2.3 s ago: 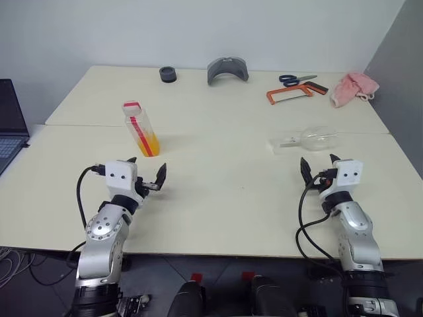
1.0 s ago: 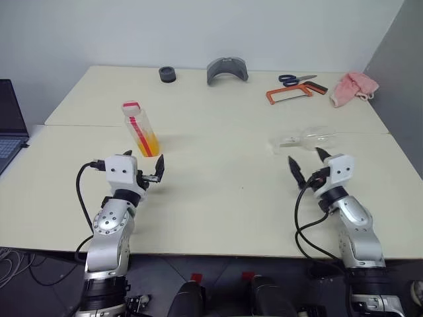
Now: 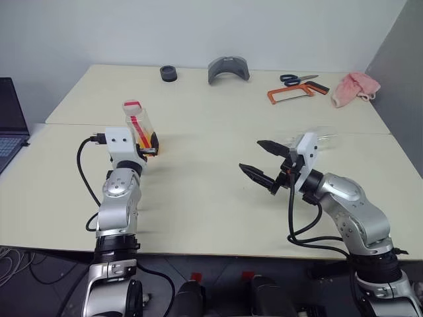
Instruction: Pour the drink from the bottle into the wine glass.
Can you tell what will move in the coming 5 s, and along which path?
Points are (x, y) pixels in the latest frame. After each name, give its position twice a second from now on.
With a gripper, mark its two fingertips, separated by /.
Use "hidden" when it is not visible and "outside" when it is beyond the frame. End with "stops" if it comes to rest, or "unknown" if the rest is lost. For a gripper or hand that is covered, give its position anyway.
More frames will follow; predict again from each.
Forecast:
clear bottle of orange drink: (141, 131) (141, 131) (141, 131) (142, 131) (142, 130) (164, 139) (201, 154) (238, 168) stops
white bottle cap with red stripe: (132, 108) (132, 108) (132, 108) (132, 107) (135, 107) (160, 115) (200, 130) (240, 145) (240, 146) stops
left gripper: (124, 129)/(155, 131) (122, 122)/(154, 124) (121, 117)/(153, 118) (122, 113)/(152, 114) (126, 113)/(150, 114) (156, 124)/(173, 126) (203, 140)/(213, 147) (250, 157)/(253, 168) stops
right gripper: (239, 164)/(256, 141) (234, 163)/(252, 140) (231, 164)/(249, 141) (229, 164)/(246, 140) (229, 164)/(246, 141) (228, 161)/(245, 138) (226, 156)/(244, 133) (224, 151)/(243, 127) (229, 155)/(246, 131) (235, 158)/(249, 133) (234, 156)/(251, 133)

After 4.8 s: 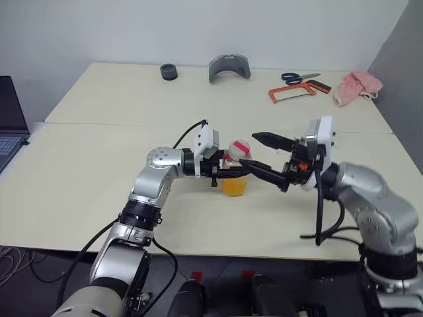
clear bottle of orange drink: (236, 171) (238, 170) (238, 170) (239, 171) (240, 169) (243, 168) stops
white bottle cap with red stripe: (239, 149) (242, 148) (242, 149) (243, 151) (244, 150) (247, 148) (248, 147) (244, 147) stops
left gripper: (248, 159)/(251, 171) (251, 158)/(254, 170) (251, 159)/(255, 171) (251, 160)/(255, 172) (253, 159)/(256, 171) (257, 158)/(260, 170) (258, 158)/(261, 169) (253, 157)/(256, 168) stops
right gripper: (239, 160)/(251, 135) (226, 149)/(250, 131) (230, 154)/(250, 133) (235, 160)/(251, 134) (239, 155)/(258, 131) (236, 145)/(262, 129) (233, 140)/(255, 130) (226, 149)/(237, 135) (227, 162)/(235, 130) (231, 148)/(251, 122) (238, 151)/(257, 126)

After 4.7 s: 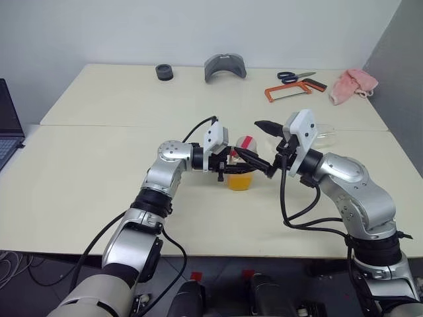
white bottle cap with red stripe: (247, 145) (245, 145) (244, 145) (244, 145) (245, 145) (245, 145) (245, 145) (245, 145) (245, 144) (248, 142) (261, 134)
right gripper: (233, 148)/(254, 122) (241, 153)/(260, 128) (245, 158)/(262, 132) (237, 154)/(255, 128) (234, 150)/(253, 125) (238, 151)/(257, 126) (238, 153)/(257, 129) (236, 156)/(254, 130) (235, 156)/(252, 130) (235, 152)/(251, 128) (248, 140)/(263, 122)

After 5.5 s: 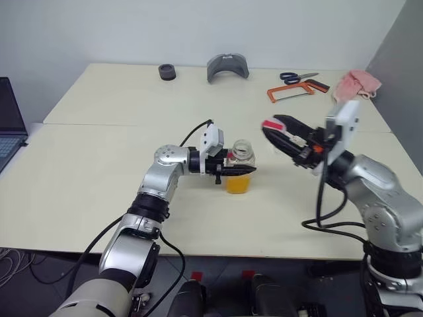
clear bottle of orange drink: (240, 167) (229, 159) (179, 135) (147, 129) (130, 130) (128, 131) (128, 131) (126, 132) (125, 133) (123, 133) (121, 134)
white bottle cap with red stripe: (274, 127) hidden (310, 203) hidden hidden hidden hidden hidden (311, 204) stops
clear wine glass: (307, 139) (307, 139) (307, 139) (307, 139) (307, 139) (307, 139) (307, 139) (307, 139) (306, 139) (303, 138) (300, 134)
left gripper: (252, 157)/(256, 168) (240, 147)/(246, 158) (177, 119)/(192, 125) (139, 114)/(159, 118) (122, 121)/(147, 124) (122, 137)/(152, 141) (132, 156)/(160, 163) (173, 158)/(191, 175) (200, 158)/(212, 182) (204, 156)/(215, 181) (204, 156)/(214, 181)
right gripper: (262, 127)/(274, 116) (299, 186)/(320, 176) (254, 175)/(273, 153) (210, 170)/(227, 144) (187, 171)/(202, 145) (194, 182)/(210, 157) (221, 186)/(235, 166) (255, 155)/(265, 144) (279, 135)/(285, 130) (286, 136)/(288, 127) (287, 135)/(288, 127)

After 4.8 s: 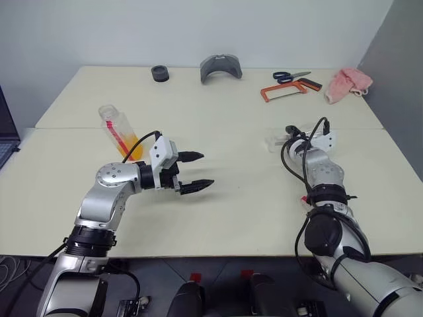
clear bottle of orange drink: (122, 134) (120, 135) (118, 135) (119, 135) (123, 133) (122, 133) (122, 133) (124, 133) (126, 132) (128, 131) (135, 130)
clear wine glass: (301, 138) (299, 127) (278, 127) (243, 134) (202, 138) (201, 139) (201, 139) (203, 140) (205, 140) stops
left gripper: (204, 155)/(214, 181) (203, 157)/(213, 182) (194, 158)/(206, 182) (179, 160)/(194, 181) (164, 159)/(183, 179) (161, 154)/(181, 174) (160, 146)/(181, 166) (142, 144)/(167, 159) (122, 144)/(150, 152) (105, 140)/(136, 143) (116, 132)/(142, 136)
right gripper: (289, 137)/(289, 127) (284, 132)/(286, 126) (264, 137)/(268, 134) (232, 145)/(238, 144) (195, 152)/(206, 147) (192, 159)/(209, 148) (193, 166)/(211, 149) (199, 176)/(215, 153) (205, 186)/(219, 158) (209, 193)/(221, 161) (208, 189)/(220, 156)

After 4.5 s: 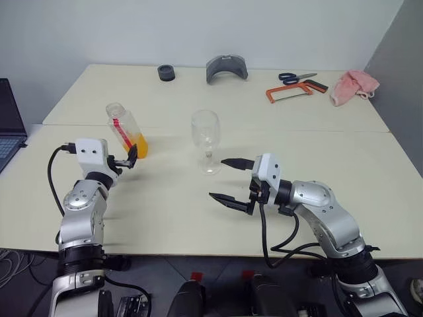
clear bottle of orange drink: (128, 131) (135, 130) (141, 128) (167, 104) (177, 95) (176, 95) (176, 91) (176, 87) (175, 83) (173, 79) (172, 76)
left gripper: (105, 140)/(136, 143) (116, 132)/(142, 136) (128, 123)/(149, 128) (162, 95)/(176, 108) (178, 84)/(185, 105) (180, 84)/(183, 107) (181, 82)/(183, 105) (182, 79)/(182, 102) (181, 75)/(180, 97) (179, 71)/(178, 93) (178, 69)/(177, 91)
right gripper: (209, 193)/(221, 161) (208, 189)/(220, 156) (206, 184)/(220, 152) (218, 155)/(237, 127) (226, 143)/(247, 118) (230, 151)/(249, 125) (231, 159)/(248, 132) (231, 160)/(248, 133) stops

